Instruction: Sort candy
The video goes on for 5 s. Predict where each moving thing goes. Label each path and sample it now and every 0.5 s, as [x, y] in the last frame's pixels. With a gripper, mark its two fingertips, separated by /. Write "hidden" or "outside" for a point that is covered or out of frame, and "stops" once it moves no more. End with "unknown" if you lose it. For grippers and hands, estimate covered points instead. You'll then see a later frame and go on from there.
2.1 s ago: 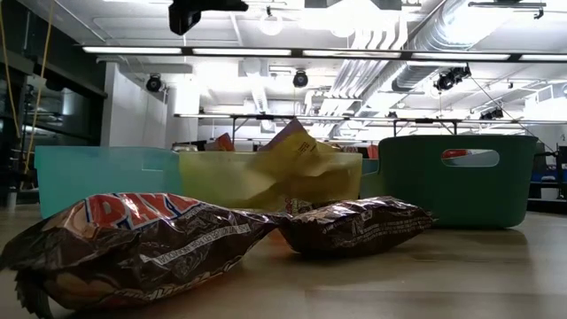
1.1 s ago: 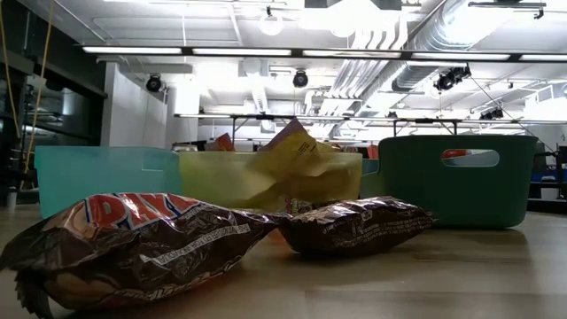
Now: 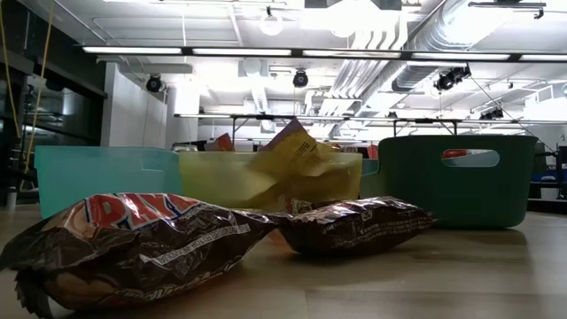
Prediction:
robot's left gripper: outside outside outside outside outside outside outside outside outside [213, 10]/outside [197, 43]/[210, 34]
robot's right gripper: outside outside outside [430, 89]/[430, 89] [424, 98]/[445, 107] [427, 162]/[451, 159] [435, 199]/[460, 197] [436, 196]/[438, 196] [421, 112]/[423, 114] [444, 114]/[457, 128] [398, 47]/[404, 65]

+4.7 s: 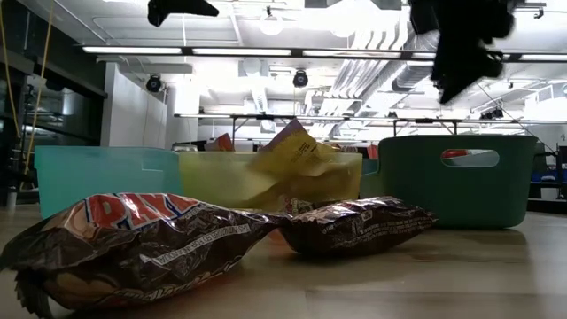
brown candy bar: hidden hidden hidden hidden hidden hidden hidden hidden hidden [226, 73] [327, 63]
robot's left gripper: [218, 13]/outside [156, 81]/[169, 82] [151, 125]/[165, 128] [153, 152]/[168, 154] [171, 157]/[187, 157] [151, 161]/[167, 162] [136, 182]/[151, 187] [132, 195]/[146, 201] [152, 185]/[153, 185] [204, 97]/[204, 97] [322, 54]/[322, 54]
robot's right gripper: [429, 81]/[438, 102] [393, 51]/[398, 67] [381, 68]/[394, 81] [381, 83]/[392, 93] [386, 94]/[392, 100] [386, 94]/[392, 102] [382, 92]/[391, 101] [381, 91]/[392, 101] [378, 89]/[388, 100] [375, 60]/[384, 74] [385, 26]/[395, 47]

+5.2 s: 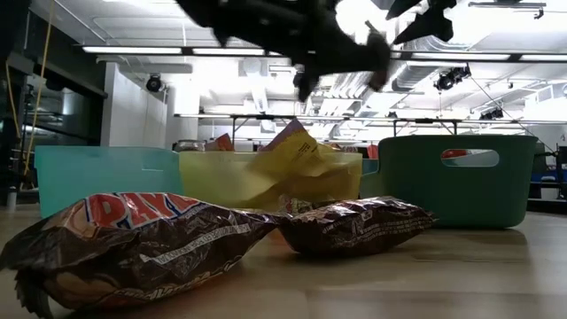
dark brown candy bar: [355, 227] [355, 227] [355, 227] [355, 227] [355, 227] [360, 216] [378, 167] [417, 66] [427, 98] hidden hidden
robot's left gripper: [377, 63]/[377, 63] [417, 120]/[434, 104] [335, 8]/outside outside [205, 8]/outside [205, 10]/outside [205, 11]/outside [206, 12]/outside stops
robot's right gripper: [385, 22]/[394, 43] [390, 13]/[394, 35] [414, 34]/[417, 57] outside [391, 81]/[353, 107] [396, 236]/[347, 216] [413, 141]/[406, 142] [453, 76]/[452, 76] [446, 119]/[451, 123] [496, 3]/[485, 48] outside

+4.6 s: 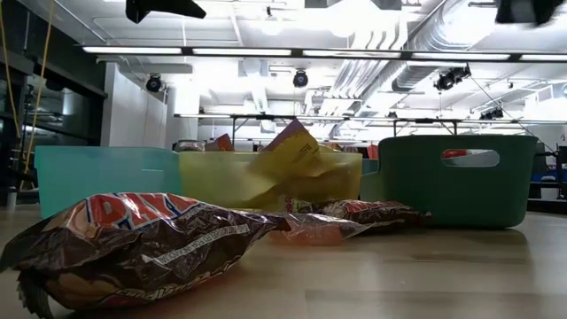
brown and red candy bar: [370, 216] [370, 216] [370, 216] [370, 216] [370, 216] [370, 216] [370, 216] [370, 216] [372, 217] [411, 138] [459, 93]
robot's left gripper: [206, 14]/outside [206, 14]/outside [205, 15]/outside [205, 15]/outside [205, 15]/outside [205, 15]/outside [205, 15]/outside [205, 15]/outside [205, 15]/outside [201, 2]/outside outside
robot's right gripper: outside/[553, 23] outside outside outside [408, 38]/[408, 39] [394, 85]/[402, 94] outside [404, 165]/[370, 151] [386, 233]/[366, 218] [406, 56]/[405, 57] [433, 93]/[435, 94]

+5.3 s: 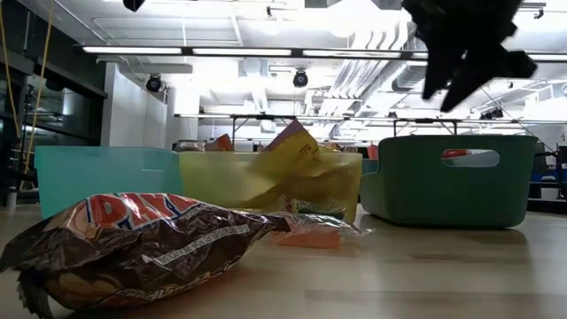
brown PayDay candy bar: [137, 252] [137, 252] [137, 252] [158, 252] [258, 151] [379, 18] hidden hidden hidden hidden hidden
robot's left gripper: outside outside [194, 95]/[233, 22] [168, 253]/[252, 222] outside [387, 44]/[387, 44] [365, 111]/[378, 103] [310, 58]/[324, 29] outside outside outside
robot's right gripper: [422, 100]/[440, 111] outside outside/[448, 14] outside/[458, 15] outside/[471, 1] outside outside outside outside outside outside

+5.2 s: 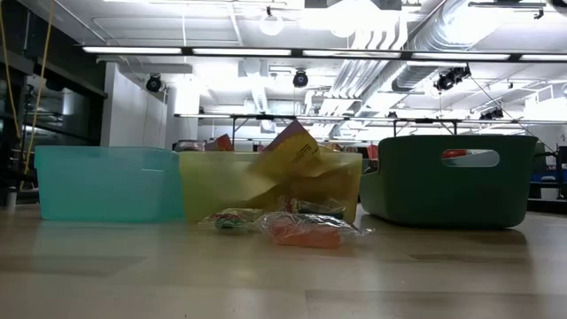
robot's left gripper: outside outside outside outside [183, 92]/[200, 87] [131, 140]/[153, 143] [117, 178]/[140, 177] [108, 188]/[130, 186] [108, 202]/[126, 202] [151, 157]/[151, 157] [210, 72]/[210, 72]
robot's right gripper: outside [219, 13]/[219, 13] [142, 91]/[159, 104] [241, 113]/[251, 121] [301, 84]/[310, 96] [317, 84]/[322, 97] [327, 92]/[331, 104] [321, 106]/[325, 119] [320, 106]/[324, 119] [320, 106]/[324, 119] [303, 64]/[304, 83]

